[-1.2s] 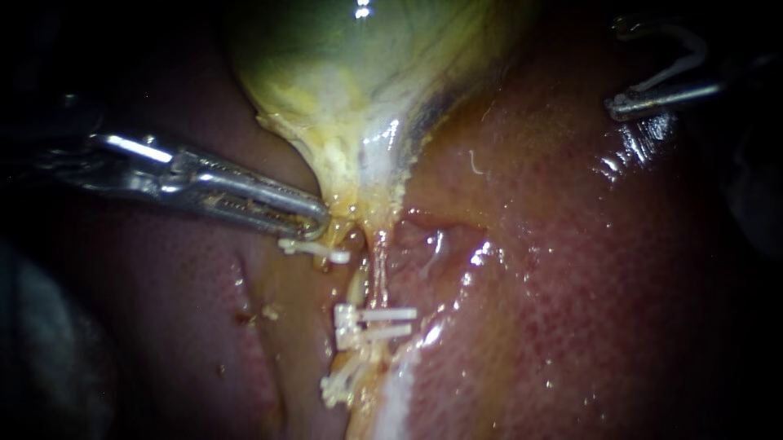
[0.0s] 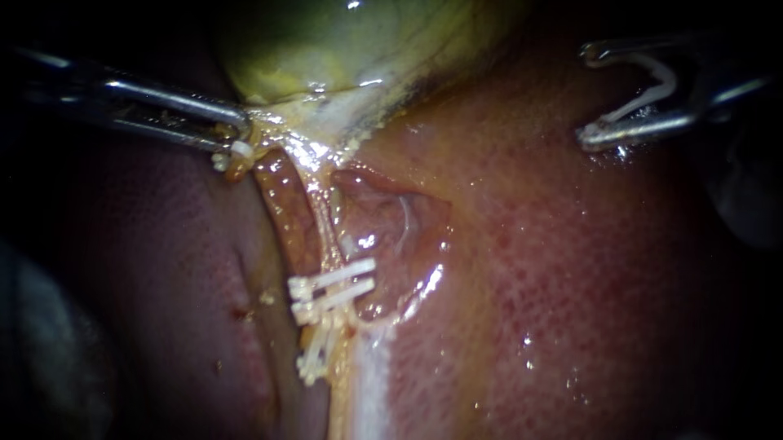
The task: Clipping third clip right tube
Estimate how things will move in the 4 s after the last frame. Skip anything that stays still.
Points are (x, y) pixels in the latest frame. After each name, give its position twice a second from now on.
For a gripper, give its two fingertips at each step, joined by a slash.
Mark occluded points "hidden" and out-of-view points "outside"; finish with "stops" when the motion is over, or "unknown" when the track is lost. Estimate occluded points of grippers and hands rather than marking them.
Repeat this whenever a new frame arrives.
white surgical clip: (635, 90) (542, 148) (448, 206) (381, 240) (334, 247) (310, 224) (293, 184) (292, 170) (291, 161)
right gripper: (581, 53)/(580, 141) (492, 114)/(485, 196) (403, 176)/(391, 251) (340, 215)/(323, 278) (293, 228)/(274, 278) (260, 209)/(249, 250) (235, 171)/(232, 205) (236, 162)/(232, 183) (236, 156)/(231, 170)

